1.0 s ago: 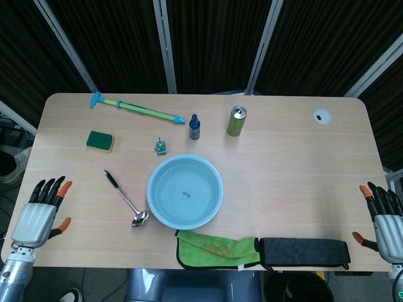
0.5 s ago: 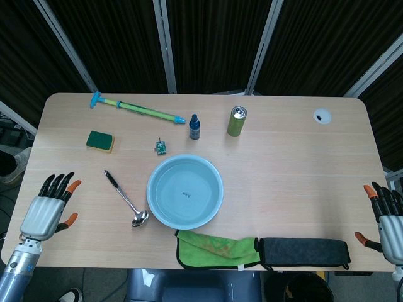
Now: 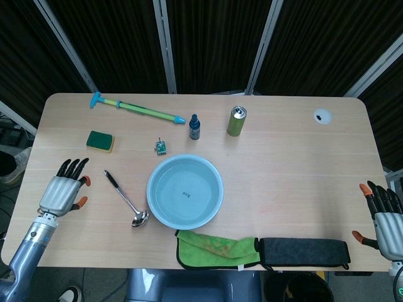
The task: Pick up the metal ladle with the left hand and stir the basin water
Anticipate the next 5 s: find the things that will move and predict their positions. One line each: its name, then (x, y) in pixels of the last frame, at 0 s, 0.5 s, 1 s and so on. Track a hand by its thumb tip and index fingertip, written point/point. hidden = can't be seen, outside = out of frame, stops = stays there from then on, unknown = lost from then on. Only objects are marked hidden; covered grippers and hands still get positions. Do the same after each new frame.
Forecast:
metal ladle with black handle: (128, 200) (128, 200) (128, 200) (128, 200) (128, 200) (123, 197) (122, 204) (124, 215) (130, 226) (141, 233) (147, 220)
left robot hand: (86, 198)/(89, 184) (105, 198)/(106, 186) (117, 199)/(119, 189) (121, 200)/(124, 191) (121, 199)/(123, 191) (122, 197)/(122, 194) (120, 204)/(120, 200) (121, 215)/(122, 211) (125, 226)/(126, 222) (135, 231)/(135, 228) (140, 218)/(141, 215)
right robot hand: (353, 232)/(360, 184) (357, 230)/(366, 183) (360, 228)/(371, 181) (363, 226)/(376, 179) (364, 226)/(377, 179) (364, 225)/(377, 178) (363, 226)/(375, 179) (362, 228)/(374, 180) (362, 229)/(374, 181) (364, 229)/(377, 182) (365, 229)/(378, 182)

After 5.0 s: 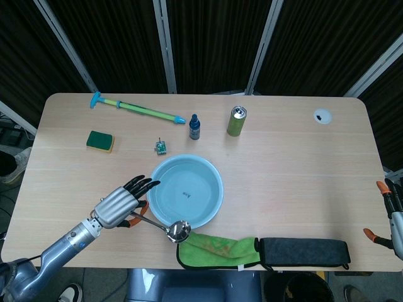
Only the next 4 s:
metal ladle with black handle: (147, 220) (142, 205) (149, 195) (157, 192) (161, 190) (158, 187) (152, 183) stops
left robot hand: (140, 218)/(141, 215) (137, 203)/(137, 200) (142, 194)/(143, 191) (150, 192)/(150, 189) (154, 191)/(154, 187) (152, 190)/(152, 187) (147, 186)/(146, 182) stops

